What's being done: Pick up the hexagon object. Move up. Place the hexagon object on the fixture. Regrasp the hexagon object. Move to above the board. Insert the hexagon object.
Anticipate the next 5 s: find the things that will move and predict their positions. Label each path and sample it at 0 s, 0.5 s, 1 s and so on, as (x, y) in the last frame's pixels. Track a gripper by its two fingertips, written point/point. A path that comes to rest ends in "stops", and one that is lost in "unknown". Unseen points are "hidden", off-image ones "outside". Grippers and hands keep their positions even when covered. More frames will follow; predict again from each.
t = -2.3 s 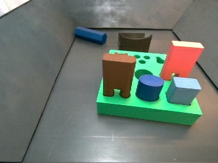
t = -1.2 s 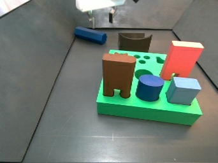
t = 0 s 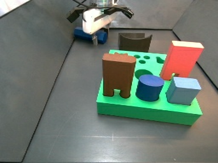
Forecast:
blue hexagonal prism: (90, 35) (91, 35) (92, 34) (93, 31) (92, 24) (92, 15) (91, 6) (94, 1) (103, 2) (111, 3) (118, 3)
gripper: (106, 37)/(97, 44) (104, 39)/(99, 42) (104, 39)/(100, 43) (105, 35)/(100, 39) (104, 28)/(100, 31) (105, 19)/(100, 22) (105, 9)/(100, 11) outside/(100, 2) (118, 8)/(109, 10) (119, 9)/(109, 10) (122, 9)/(112, 10)

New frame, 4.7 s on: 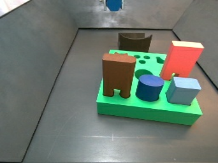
blue hexagonal prism: (114, 3) (120, 2) (126, 4) (131, 7) (135, 11) (134, 19) (135, 30) stops
gripper: (120, 9)/(109, 10) (126, 7)/(115, 9) (135, 7)/(124, 8) (143, 7)/(131, 7) (146, 7)/(135, 6) (144, 17)/(133, 17) (142, 34)/(132, 34) (142, 36)/(132, 36) (150, 31)/(127, 30) (155, 12)/(129, 12) outside

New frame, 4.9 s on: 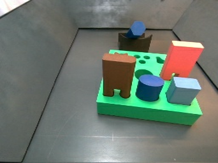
blue hexagonal prism: (135, 32) (135, 32) (135, 32) (135, 32) (135, 32) (135, 32) (135, 32) (135, 32) (135, 32) (135, 29) (140, 14)
gripper: (162, 0)/outside outside outside outside outside outside outside (153, 8)/(129, 7) (150, 26)/(128, 26) (142, 36)/(133, 36) (148, 19)/(138, 19)

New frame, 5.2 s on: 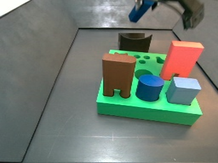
blue hexagonal prism: (142, 8) (139, 1) hidden (126, 0) (112, 1) (102, 2) (106, 6) (116, 14) (122, 25) (123, 33) (125, 34)
gripper: (150, 11)/(140, 10) outside outside outside outside outside outside outside (131, 11)/(117, 9) (132, 27)/(118, 26) (135, 31)/(122, 30)

